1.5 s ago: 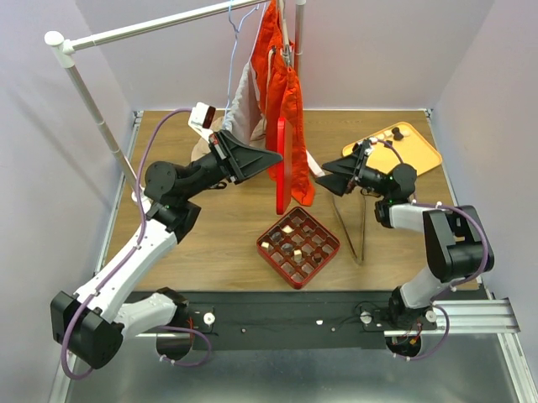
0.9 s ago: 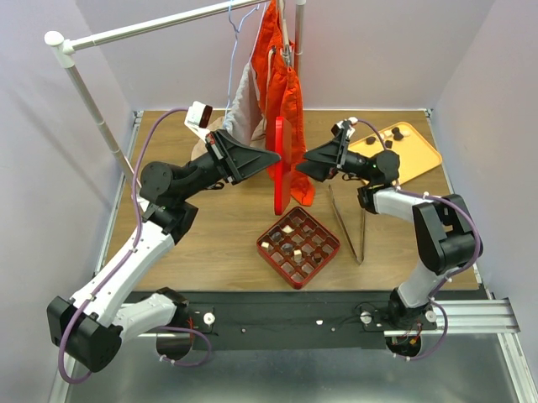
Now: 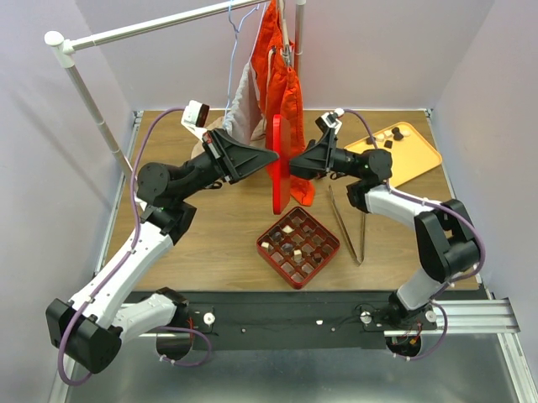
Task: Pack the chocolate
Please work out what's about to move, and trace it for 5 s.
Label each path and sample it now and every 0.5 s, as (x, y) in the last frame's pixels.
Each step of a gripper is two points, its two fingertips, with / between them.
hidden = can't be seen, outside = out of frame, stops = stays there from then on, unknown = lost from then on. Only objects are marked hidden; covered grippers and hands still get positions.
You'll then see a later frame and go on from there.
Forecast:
red square lid: (281, 165) (277, 161) (273, 158) (270, 155) (264, 153) (264, 149) (278, 156) (280, 178) (282, 213) (286, 239) (289, 239)
robot's left gripper: (277, 151)/(277, 151) (261, 145)/(261, 145) (252, 145)/(252, 145) (250, 140)/(250, 140) (259, 151)/(260, 151) (253, 146)/(259, 146) (242, 149)/(256, 148) (229, 147)/(246, 146) (221, 152)/(239, 151) (221, 169)/(239, 167) (221, 204)/(239, 198)
robot's right gripper: (288, 163)/(280, 169) (291, 172)/(285, 176) (290, 172)/(288, 174) (291, 170)/(289, 172) (293, 161)/(291, 162) (298, 163)/(296, 164) (307, 165)/(307, 165) (310, 186)/(310, 186) (304, 208)/(304, 208) (303, 225)/(303, 225) (304, 222)/(304, 222)

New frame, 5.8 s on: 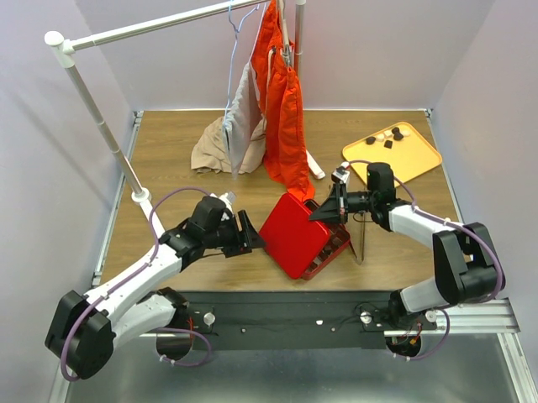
red square lid: (294, 236) (298, 221) (304, 219) (307, 222) (308, 228) (307, 242) (302, 245) (295, 248) (286, 253) (284, 251) (278, 249)
robot's left gripper: (252, 249)/(266, 243) (257, 234)/(270, 229) (263, 236)/(272, 234) (266, 238)/(275, 236) (267, 239)/(276, 237) (270, 240)/(279, 239) (273, 241)/(282, 240) (280, 236)/(289, 234) stops
robot's right gripper: (310, 219)/(310, 219) (314, 203)/(314, 203) (326, 205)/(326, 205) (330, 211)/(330, 211) (335, 215)/(335, 215) (335, 216)/(336, 227) (340, 201)/(347, 210) (346, 210)/(356, 217) (342, 221)/(349, 224) (345, 225)/(345, 225) (339, 232)/(339, 232)

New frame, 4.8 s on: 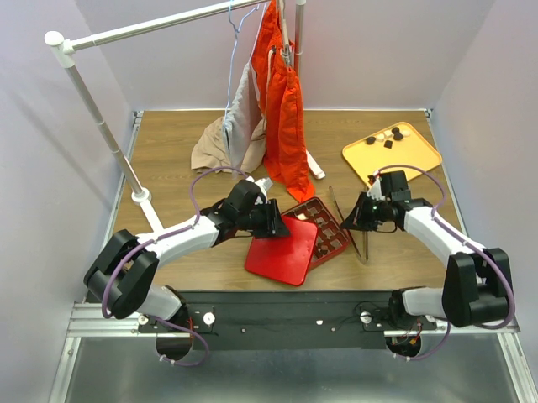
red square lid: (282, 249) (273, 249) (276, 245) (278, 244) (276, 243) (274, 241) (273, 240) (273, 240) (274, 240) (274, 238) (286, 234)
robot's left gripper: (281, 234)/(290, 233) (284, 230)/(293, 229) (287, 226)/(296, 225) (289, 224)/(297, 223) (289, 224)/(297, 223) (289, 224)/(297, 223) (288, 223)/(296, 222) (240, 219)/(260, 213) (244, 232)/(263, 227) (248, 232)/(259, 229) (252, 226)/(262, 224)
robot's right gripper: (341, 226)/(341, 226) (336, 236)/(336, 236) (333, 215)/(341, 222) (309, 230)/(317, 235) (307, 227)/(313, 232) (306, 228)/(309, 231) (306, 229)/(307, 230) (305, 230)/(306, 231) (305, 229)/(306, 230) (305, 226)/(306, 227) (307, 209)/(308, 210)

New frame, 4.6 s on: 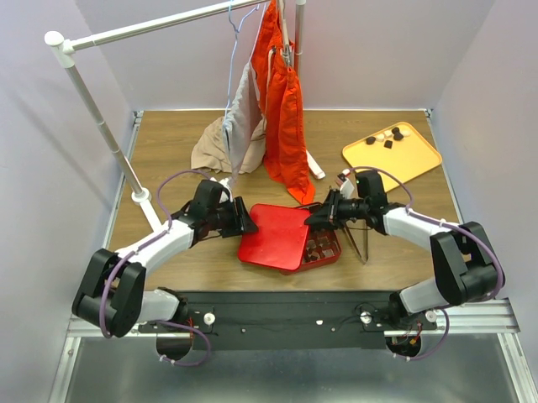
red square lid: (274, 237) (289, 233) (305, 229) (311, 229) (311, 230) (308, 231) (303, 235) (299, 240) stops
robot's left gripper: (248, 231)/(258, 228) (255, 229)/(265, 226) (275, 243)/(285, 241) (281, 242)/(291, 240) (279, 239)/(289, 237) (282, 229)/(293, 227) (277, 226)/(291, 223) (264, 226)/(284, 224) (256, 233)/(278, 231) (255, 229)/(276, 226) (253, 225)/(271, 222)
robot's right gripper: (305, 223)/(306, 224) (309, 206)/(310, 207) (319, 200)/(320, 201) (323, 201)/(325, 202) (324, 207)/(328, 208) (325, 212)/(330, 214) (321, 217)/(327, 219) (320, 217)/(326, 219) (318, 216)/(328, 220) (322, 223)/(335, 227) (321, 222)/(328, 224)

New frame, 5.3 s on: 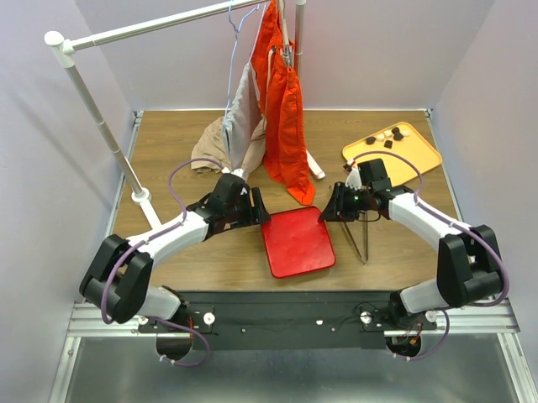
robot's left gripper: (253, 220)/(270, 218) (254, 213)/(271, 211) (260, 201)/(276, 200) (260, 196)/(277, 196) (256, 195)/(272, 194) (256, 193)/(272, 192) (251, 194)/(269, 195) (264, 217)/(280, 217) (271, 207)/(287, 208) (265, 209)/(281, 209) (267, 188)/(282, 188)
robot's right gripper: (320, 218)/(326, 219) (328, 208)/(339, 210) (320, 261)/(321, 261) (308, 276)/(308, 276) (305, 267)/(305, 267) (302, 263)/(302, 263) (300, 244)/(300, 244) (313, 205)/(313, 205) (309, 198)/(309, 198) (315, 198)/(315, 198) (304, 261)/(304, 261)

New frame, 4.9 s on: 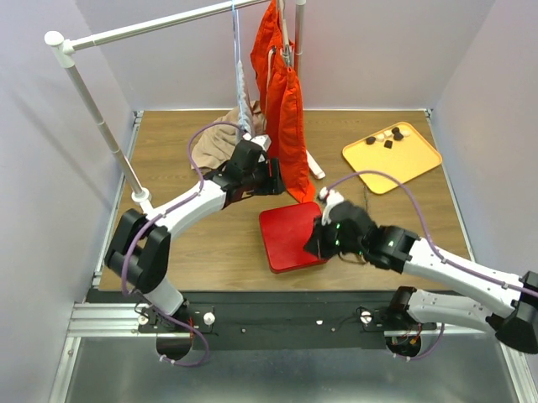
robot's left gripper: (268, 188)/(284, 187) (266, 189)/(281, 188) (265, 188)/(281, 187) (276, 200)/(290, 201) (284, 202)/(294, 202) (283, 207)/(292, 208) (279, 197)/(289, 198) (277, 200)/(287, 201) (271, 206)/(281, 207) (267, 210)/(277, 211) (264, 206)/(275, 207)
robot's right gripper: (305, 247)/(305, 247) (312, 272)/(312, 272) (308, 261)/(308, 261) (305, 257)/(305, 257) (303, 257)/(303, 257) (303, 257)/(303, 257) (303, 253)/(303, 253) (310, 231)/(310, 231) (316, 227)/(316, 227) (318, 217)/(318, 217) (315, 202)/(315, 202)

